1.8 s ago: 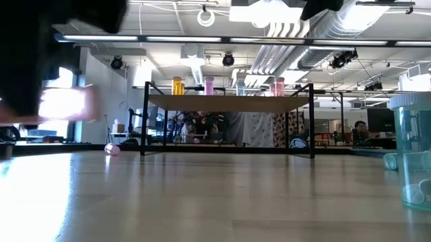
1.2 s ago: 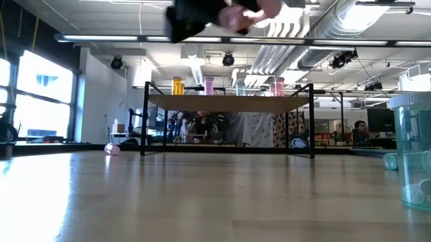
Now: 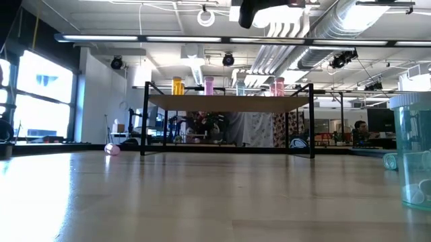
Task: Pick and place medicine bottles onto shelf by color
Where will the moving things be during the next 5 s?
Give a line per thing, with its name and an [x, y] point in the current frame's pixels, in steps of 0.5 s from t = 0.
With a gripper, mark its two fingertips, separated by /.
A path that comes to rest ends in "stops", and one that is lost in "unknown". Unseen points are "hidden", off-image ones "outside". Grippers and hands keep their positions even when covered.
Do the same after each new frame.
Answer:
pink medicine bottle: [291, 1] hidden hidden hidden hidden [296, 10] [297, 32] [286, 58] [283, 66] [281, 74] [281, 80]
robot's left gripper: [302, 4]/outside outside outside outside [297, 8]/outside [258, 23]/[265, 11] [243, 14]/[249, 4] [241, 18]/[246, 9] [240, 20]/[245, 11] [239, 22]/[244, 14] [238, 22]/[244, 14]
robot's right gripper: outside outside outside outside outside outside [294, 26]/[299, 29] [281, 53]/[286, 55] [287, 52]/[292, 55] [281, 65]/[284, 67] [280, 74]/[283, 76]

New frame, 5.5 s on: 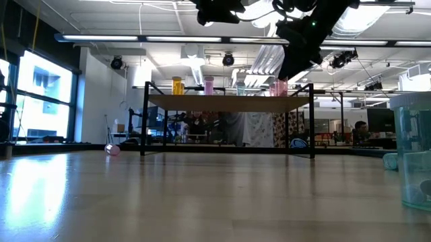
robot's left gripper: [238, 22]/[244, 14] [238, 22]/[244, 14] [238, 22]/[244, 14] [238, 22]/[244, 14] [238, 22]/[244, 14] [227, 29]/[231, 21] [208, 39]/[212, 26] [196, 42]/[202, 24] [189, 23]/outside [184, 12]/outside [183, 11]/outside
robot's right gripper: [280, 80]/[283, 81] [280, 81]/[284, 82] [280, 81]/[284, 83] [280, 81]/[285, 84] [277, 68]/[282, 71] [283, 36]/[289, 42] [315, 38]/[320, 46] [360, 17]/[359, 31] outside outside outside/[415, 33]

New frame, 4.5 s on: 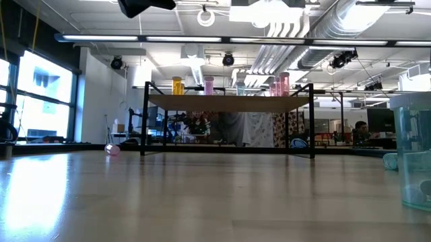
teal medicine bottle: [420, 151] [420, 151] [420, 151] [416, 150] [391, 135] [354, 111] [264, 45] [251, 29] [255, 38] [248, 60] [242, 78]
robot's left gripper: [184, 12]/outside [183, 11]/outside [183, 11]/outside [183, 11]/outside [184, 11]/outside [184, 11]/outside outside [180, 12]/outside [179, 21]/[184, 9] [174, 31]/[181, 20] [173, 32]/[180, 23]
robot's right gripper: outside outside/[415, 33] outside/[400, 91] outside/[398, 140] [418, 133]/[393, 139] [387, 107]/[371, 119] [243, 23]/[248, 34] [249, 17]/[252, 22] [254, 29]/[256, 32] [246, 54]/[248, 57] [239, 74]/[240, 76]

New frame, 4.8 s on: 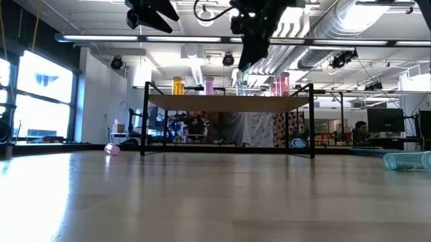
teal medicine bottle: [242, 75] [242, 82] [242, 87] stops
robot's left gripper: [173, 32]/[180, 23] [173, 33]/[180, 23] [173, 33]/[180, 23] [173, 33]/[180, 23] [172, 34]/[180, 24] [159, 45]/[169, 37] [137, 58]/[152, 50] [104, 70]/[124, 66] [81, 105]/[105, 102] [97, 137]/[120, 129] [105, 147]/[125, 137]
robot's right gripper: [240, 68]/[241, 70] [238, 82]/[239, 84] [239, 83]/[240, 84] [238, 83]/[240, 84] [239, 80]/[241, 82] [242, 60]/[244, 63] [249, 34]/[252, 37] [254, 23]/[258, 27] stops

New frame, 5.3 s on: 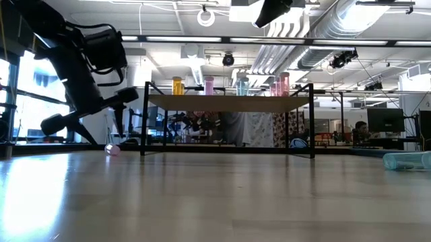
purple medicine bottle: [112, 150] [112, 150] [108, 150] [104, 150] [100, 150] [100, 144] [116, 115] [133, 79] [151, 32] [162, 3] hidden
robot's left gripper: [103, 148]/[123, 138] [98, 155]/[119, 146] [94, 156]/[115, 148] [91, 157]/[109, 151] [90, 157]/[102, 154] [92, 157]/[101, 155] [114, 136]/[122, 133] [133, 75]/[138, 71] [158, 26]/[161, 21] outside outside
robot's right gripper: [257, 25]/[259, 27] [254, 23]/[256, 25] [254, 23]/[256, 25] [254, 23]/[256, 25] [254, 23]/[256, 25] [254, 23]/[256, 25] [253, 21]/[255, 24] [252, 21]/[256, 25] [243, 1]/[247, 12] outside outside

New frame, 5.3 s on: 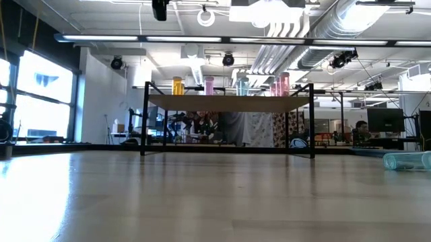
purple medicine bottle: hidden hidden hidden hidden hidden hidden [224, 38] [220, 45] [215, 57] [208, 74] [207, 84]
robot's left gripper: outside outside outside outside outside [190, 6]/outside [187, 17]/[193, 5] [186, 19]/[192, 8] [186, 20]/[192, 9] stops
robot's right gripper: outside outside outside outside outside outside [232, 18]/[235, 24] [213, 44]/[216, 48] [207, 46]/[210, 49] [204, 61]/[207, 63] [203, 74]/[206, 75]

